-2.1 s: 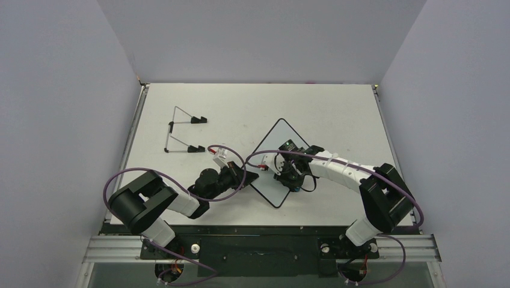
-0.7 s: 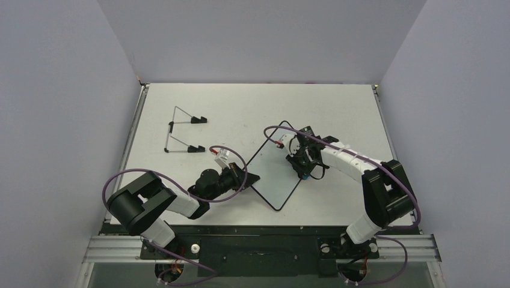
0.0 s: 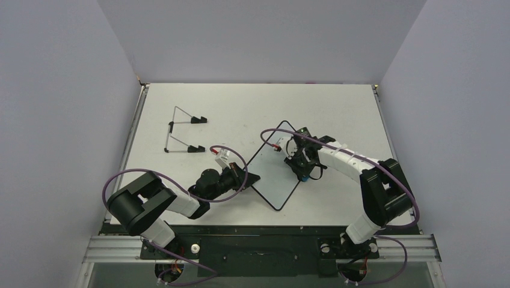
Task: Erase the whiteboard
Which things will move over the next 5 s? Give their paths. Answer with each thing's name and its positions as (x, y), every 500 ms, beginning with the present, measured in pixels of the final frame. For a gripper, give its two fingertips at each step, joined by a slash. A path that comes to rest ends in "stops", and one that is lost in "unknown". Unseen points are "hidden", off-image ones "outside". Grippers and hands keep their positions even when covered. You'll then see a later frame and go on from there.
black-framed whiteboard: (282, 165) (281, 165) (281, 164) (283, 166) (283, 166) (285, 167) (287, 167) (291, 171) (289, 172) (282, 168) (270, 165)
blue bone-shaped eraser: (301, 175) (309, 173) (301, 180) (313, 167) (302, 169) (292, 171) (282, 173) (283, 167) (284, 167) (310, 162) (291, 175)
robot's left gripper: (259, 176)/(260, 176) (259, 175)/(260, 175) (259, 175)/(260, 175) (261, 176)/(261, 176) (260, 176)/(261, 176) (262, 177)/(262, 177) (264, 177)/(265, 177) (273, 180)/(273, 180) (266, 180)/(266, 180) (259, 178)/(260, 178) (248, 178)/(249, 178)
robot's right gripper: (299, 175)/(301, 172) (308, 172)/(311, 170) (298, 179)/(300, 176) (313, 164)/(316, 163) (297, 171)/(300, 169) (309, 161)/(312, 159) (280, 174)/(282, 172) (304, 153)/(308, 151) (281, 171)/(283, 168) (307, 161)/(310, 159) (286, 179)/(288, 176)

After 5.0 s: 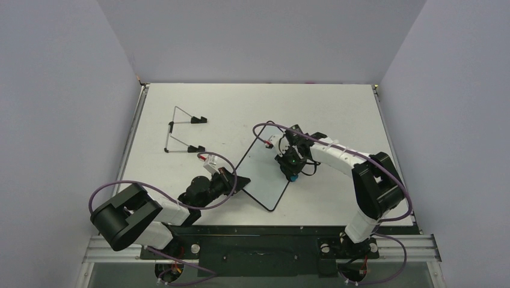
black-framed whiteboard: (270, 165) (273, 164) (282, 164) (294, 165) (299, 170) (304, 170) (293, 171) (272, 156) (254, 146) (248, 135) (226, 129)
blue bone-shaped eraser: (291, 175) (303, 167) (306, 162) (307, 157) (286, 161) (310, 148) (336, 142) (343, 162) stops
robot's left gripper: (249, 178)/(250, 178) (250, 176)/(251, 176) (258, 173)/(259, 173) (271, 174)/(272, 174) (278, 176)/(279, 176) (282, 178)/(282, 178) (268, 179)/(269, 179) (246, 166)/(247, 166) (232, 157)/(233, 157) (226, 143)/(227, 143) (197, 119)/(198, 119)
robot's right gripper: (288, 176)/(290, 173) (299, 170)/(301, 169) (298, 168)/(300, 167) (300, 160)/(303, 158) (288, 160)/(291, 158) (308, 149)/(311, 147) (332, 144)/(335, 143) (341, 162)/(345, 162) (337, 164)/(348, 163) (341, 150)/(355, 148) (312, 155)/(327, 142)

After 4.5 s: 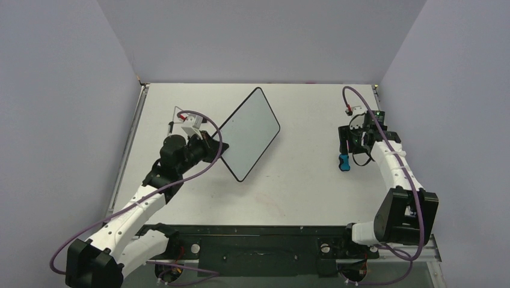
black-framed whiteboard: (248, 134) (224, 129) (201, 123) (180, 119) (180, 119) (182, 121) stops
robot's left gripper: (226, 143)/(227, 144) (198, 119)/(199, 119) (172, 115)/(174, 115) (169, 128)/(170, 128) (169, 129)/(170, 129) (173, 135)/(175, 135) (165, 145)/(173, 142) (156, 140)/(167, 135) (150, 139)/(164, 134) (152, 138)/(166, 135) (169, 133)/(183, 133)
robot's right gripper: (341, 150)/(355, 148) (312, 155)/(327, 142) (313, 166)/(326, 151) (313, 166)/(326, 152) (313, 166)/(326, 152) (313, 167)/(326, 153) (313, 167)/(327, 154) (313, 169)/(326, 155) (314, 169)/(327, 155) (315, 168)/(328, 155) (320, 166)/(335, 153)

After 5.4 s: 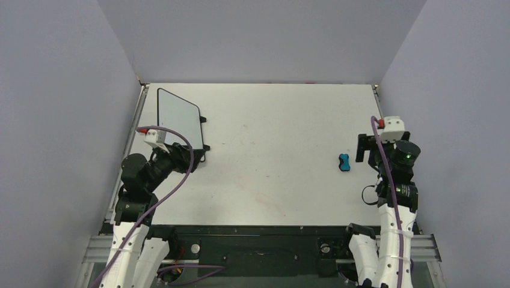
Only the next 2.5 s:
robot's left gripper: (191, 146)/(203, 149) (184, 150)/(200, 153) (177, 149)/(193, 150) stops
robot's right gripper: (360, 145)/(388, 143) (352, 144)/(376, 144) (354, 138)/(378, 141) (350, 139)/(373, 141) stops

